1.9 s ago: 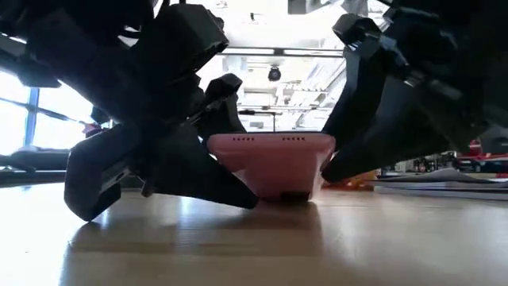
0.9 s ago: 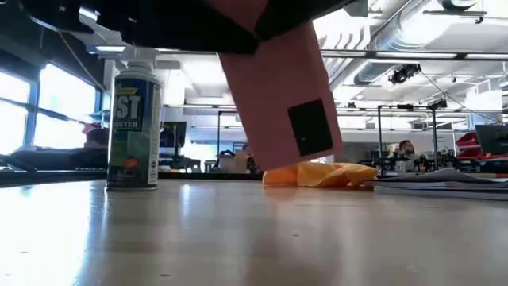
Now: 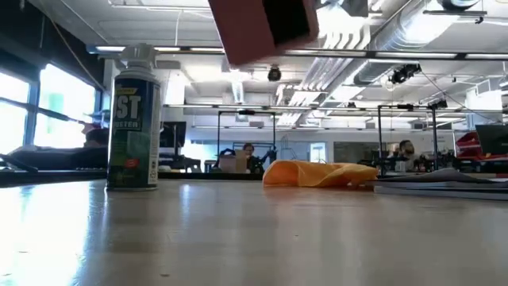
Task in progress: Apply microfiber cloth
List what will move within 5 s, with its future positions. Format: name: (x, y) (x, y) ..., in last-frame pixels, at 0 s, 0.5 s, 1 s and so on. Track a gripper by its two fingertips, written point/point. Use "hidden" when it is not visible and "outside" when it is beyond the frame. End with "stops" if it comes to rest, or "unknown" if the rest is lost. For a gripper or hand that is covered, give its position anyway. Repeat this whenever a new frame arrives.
pink smartphone: (256, 4) hidden hidden hidden hidden hidden hidden hidden (92, 92) (89, 94) (86, 96)
green air duster can: (134, 121) (134, 121) (134, 121) (134, 121) (134, 121) (134, 121) (134, 121) (134, 121) (134, 121) (146, 114) (162, 105)

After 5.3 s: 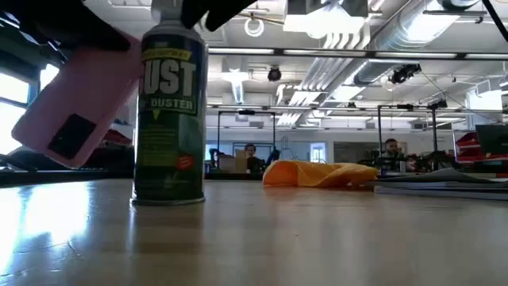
pink smartphone: (84, 97) (74, 78) (77, 53) (114, 52) (161, 68) (168, 67) (177, 64) (191, 59) (193, 56) (197, 60) (198, 62)
green air duster can: (171, 100) (176, 100) (174, 100) (172, 100) (172, 100) (162, 99) stops
left gripper: (129, 48)/(121, 37) (120, 22)/(112, 12) outside outside (176, 30)/(170, 24) (184, 32)/(181, 25) (191, 30)/(188, 22) (204, 26)/(200, 19) (205, 22)/(201, 15) (208, 27)/(204, 20) (209, 29)/(205, 22)
right gripper: (210, 29)/(187, 26) (216, 27)/(199, 27) outside outside (217, 86)/(212, 83) (198, 56)/(193, 53) outside (192, 5)/(187, 2) outside (178, 19)/(175, 14) (176, 18)/(173, 13)

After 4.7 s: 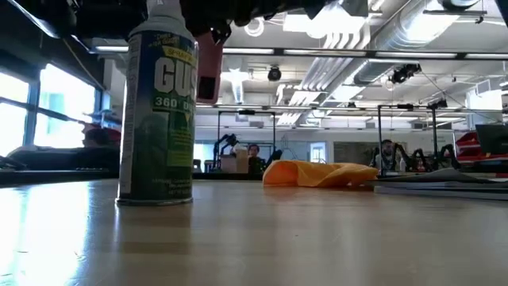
pink smartphone: (198, 62) (198, 62) (203, 66) (208, 71) (197, 62) (185, 55) (184, 75) (190, 99) (190, 95) (189, 90) (188, 88)
left gripper: (209, 29)/(205, 22) (209, 29)/(205, 22) (212, 35)/(209, 27) (216, 41)/(213, 33) (200, 39)/(198, 30) (184, 37)/(183, 28) (183, 55)/(181, 47) (191, 79)/(189, 71) (191, 74)/(189, 66) (191, 69)/(188, 61) (190, 65)/(188, 57)

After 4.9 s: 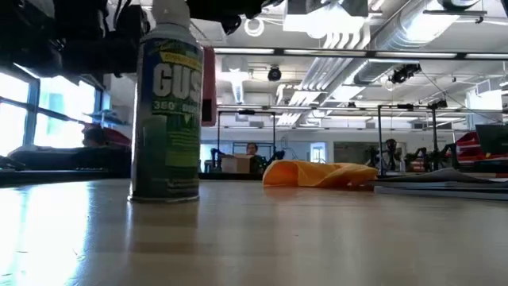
pink smartphone: (189, 87) (187, 92) (188, 88) (189, 84) (190, 86) (189, 87) (188, 88) (188, 88) (187, 88) (185, 96) (189, 73)
green air duster can: (167, 102) (171, 102) (175, 103) stops
left gripper: (190, 64)/(188, 56) (190, 69)/(188, 61) (192, 64)/(190, 56) (194, 61)/(192, 53) (194, 64)/(192, 56) (193, 65)/(191, 57) (193, 66)/(190, 58) (193, 66)/(190, 58) (192, 68)/(190, 60) (192, 80)/(192, 72) (192, 60)/(191, 52)
right gripper: (176, 15)/(173, 10) outside (219, 32)/(214, 26) (213, 29)/(208, 23) (208, 29)/(203, 22) (216, 41)/(211, 35) (199, 39)/(195, 32) (191, 26)/(188, 20) (186, 29)/(183, 22) stops

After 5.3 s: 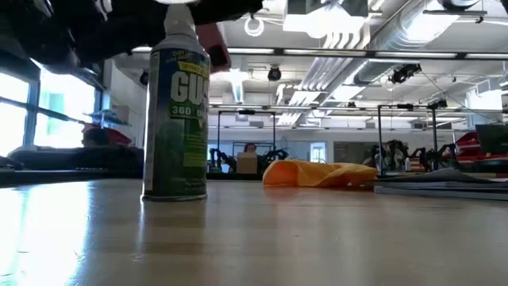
pink smartphone: (194, 46) (193, 56) (193, 87) (199, 95) (202, 97) (199, 96) (199, 81) (193, 84) (184, 90) (182, 87) (181, 83)
left gripper: (192, 32)/(190, 23) (202, 33)/(197, 26) (198, 91)/(200, 82) (211, 99)/(212, 90) (216, 101)/(217, 93) (212, 100)/(214, 91) (210, 85)/(212, 75) (203, 88)/(205, 79) (192, 94)/(194, 85) (189, 92)/(191, 83) (189, 88)/(190, 79)
right gripper: (184, 25)/(181, 17) outside (230, 56)/(225, 52) (213, 39)/(208, 32) (199, 24)/(195, 16) (190, 29)/(186, 22) (188, 31)/(184, 24) (203, 33)/(198, 26) (207, 43)/(202, 36) (201, 42)/(197, 35) (193, 37)/(189, 30)

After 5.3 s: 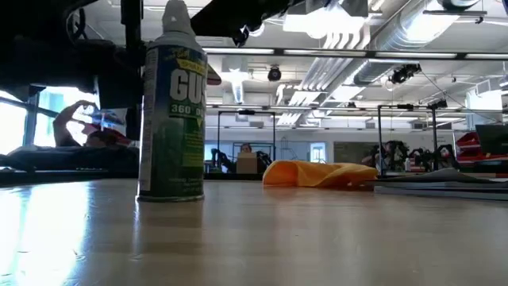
pink smartphone: (180, 81) (184, 76) (185, 84) (183, 87) (179, 91) (176, 94) (176, 94) (177, 95) (177, 98) (172, 115) (167, 135)
left gripper: (188, 86)/(190, 76) (193, 81)/(194, 71) (194, 89)/(195, 79) (191, 92)/(193, 83) (187, 95)/(189, 86) (184, 98)/(185, 89) (184, 98)/(186, 89) (185, 100)/(186, 90) (183, 103)/(185, 93) (178, 118)/(180, 109) (171, 137)/(175, 127)
right gripper: (189, 34)/(185, 27) (185, 23)/(182, 16) (183, 28)/(179, 21) (183, 27)/(180, 20) (183, 25)/(180, 18) (181, 23)/(178, 16) (184, 27)/(180, 20) (185, 30)/(182, 23) (186, 31)/(183, 24) outside outside

